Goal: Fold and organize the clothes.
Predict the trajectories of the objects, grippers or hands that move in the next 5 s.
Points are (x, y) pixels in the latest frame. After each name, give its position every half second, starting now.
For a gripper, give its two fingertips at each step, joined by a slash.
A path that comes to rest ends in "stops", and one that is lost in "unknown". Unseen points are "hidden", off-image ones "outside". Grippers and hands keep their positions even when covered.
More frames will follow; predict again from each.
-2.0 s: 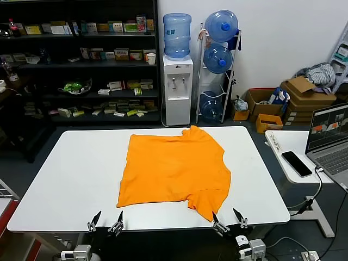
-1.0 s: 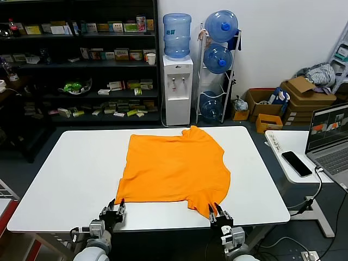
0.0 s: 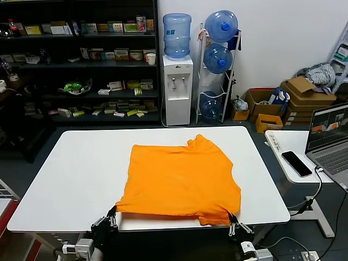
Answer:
orange T-shirt: (182, 181) (180, 170) (180, 169) (181, 169) (181, 169) (181, 169) (181, 170) (181, 181) (181, 185) stops
robot's left gripper: (115, 202)/(116, 202) (122, 173)/(123, 174) (120, 162)/(125, 162) (114, 180)/(130, 181) (114, 185)/(133, 185) (121, 188)/(132, 188) (126, 189)/(127, 189) (119, 198)/(121, 198) (110, 200)/(118, 201) (116, 161)/(134, 161) (123, 153)/(139, 153)
robot's right gripper: (232, 205)/(230, 206) (227, 174)/(225, 174) (224, 167)/(215, 167) (243, 184)/(223, 185) (244, 186)/(225, 187) (239, 187)/(230, 187) (237, 190)/(236, 190) (245, 205)/(243, 206) (252, 189)/(240, 190) (233, 148)/(216, 148) (219, 147)/(203, 148)

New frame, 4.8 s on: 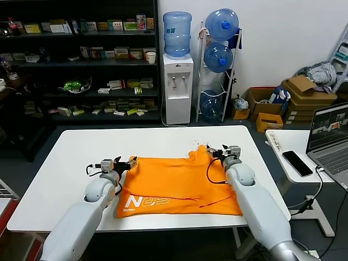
orange T-shirt: (181, 185) (180, 185) (179, 185) (177, 185) (177, 188) (177, 191) (178, 193) (179, 194) (175, 194) (165, 192) (116, 193)
robot's left gripper: (121, 154)/(137, 154) (125, 153)/(141, 153) (130, 154)/(138, 155) (132, 154)/(133, 154) (128, 153)/(129, 153) (126, 171)/(128, 171) (117, 185)/(130, 187) (112, 191)/(132, 193) (118, 194)/(128, 195) (113, 189)/(115, 189) (61, 181)/(63, 182)
robot's right gripper: (222, 145)/(206, 145) (216, 151)/(202, 152) (209, 154)/(205, 154) (208, 148)/(207, 148) (215, 149)/(214, 149) (228, 169)/(226, 169) (242, 181)/(228, 182) (252, 182)/(232, 183) (253, 181)/(232, 182) (252, 179)/(231, 179) (245, 176)/(225, 175)

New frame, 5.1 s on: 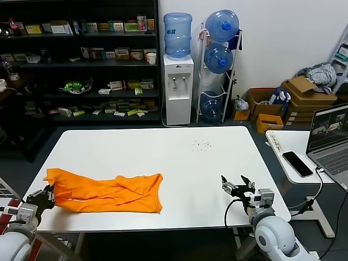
orange T-shirt: (105, 194) (125, 195) (129, 194) (129, 194) (129, 194) (130, 194) (126, 193) (113, 191) (63, 186) (85, 186) (116, 189)
robot's left gripper: (54, 180)/(56, 180) (102, 183)/(104, 183) (141, 182)/(144, 182) (115, 179)/(130, 180) (87, 187)/(106, 188) (100, 189)/(114, 189) (108, 184)/(111, 184) (103, 174)/(104, 175) (43, 167)/(45, 167) (79, 170)/(81, 170) (162, 179)/(166, 179)
robot's right gripper: (243, 176)/(223, 176) (241, 182)/(221, 181) (240, 185)/(220, 183) (238, 185)/(219, 182) (235, 184)/(216, 182) (238, 186)/(218, 183) (238, 186)/(219, 183) (236, 184)/(217, 181) (234, 179)/(215, 176) (240, 179)/(221, 176) (250, 182)/(231, 178)

